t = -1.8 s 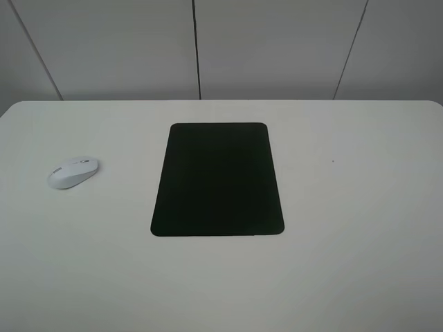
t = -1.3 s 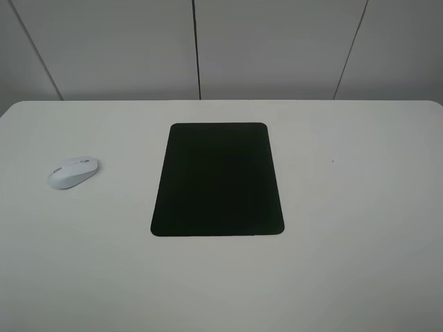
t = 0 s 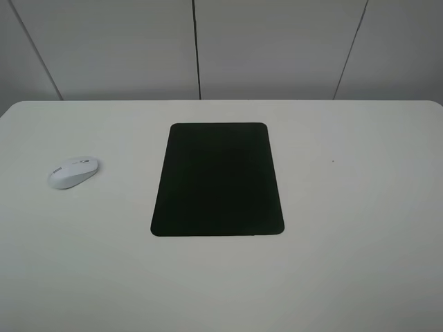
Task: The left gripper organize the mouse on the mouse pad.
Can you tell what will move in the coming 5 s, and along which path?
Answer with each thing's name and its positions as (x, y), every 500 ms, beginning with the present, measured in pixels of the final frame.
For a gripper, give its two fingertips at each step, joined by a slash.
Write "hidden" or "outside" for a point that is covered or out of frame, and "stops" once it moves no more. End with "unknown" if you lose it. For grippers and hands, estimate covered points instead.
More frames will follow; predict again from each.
black robot gripper: outside outside outside outside outside (20, 139)/(40, 157) (42, 154)/(62, 172) (53, 160)/(73, 179) (61, 166)/(81, 184) (63, 169)/(83, 187) (64, 170)/(84, 188)

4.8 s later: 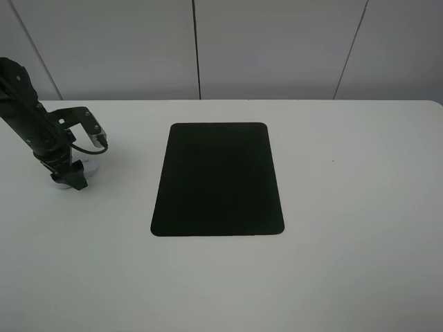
white computer mouse: (73, 172) (74, 172) (75, 173) (75, 173) (72, 162) (85, 150) (105, 141) (135, 134) (183, 138) (202, 150) (205, 158)
black robot gripper: (64, 170)/(84, 188) (65, 170)/(84, 187) (69, 170)/(84, 185) (70, 170)/(84, 184) (67, 160)/(82, 175) (76, 149)/(98, 160) (93, 140)/(122, 146) (120, 134)/(154, 136) (166, 140)/(199, 140) (186, 151)/(220, 152) (189, 160)/(221, 160)

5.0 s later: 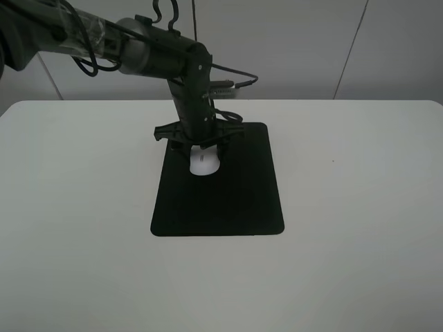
black robot gripper: (189, 160)/(221, 160) (192, 161)/(224, 159) (191, 164)/(223, 162) (191, 165)/(223, 164) (191, 165)/(223, 164) (191, 165)/(223, 164) (190, 164)/(223, 163) (188, 151)/(226, 148) (187, 138)/(229, 134) (176, 113)/(221, 111) (155, 79)/(203, 80)

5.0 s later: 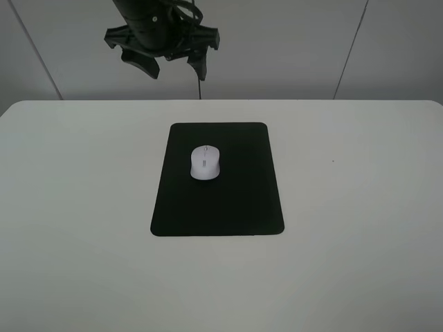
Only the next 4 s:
black robot gripper: (155, 79)/(203, 80) (59, 75)/(112, 76) (0, 77)/(21, 78) outside outside outside outside outside outside

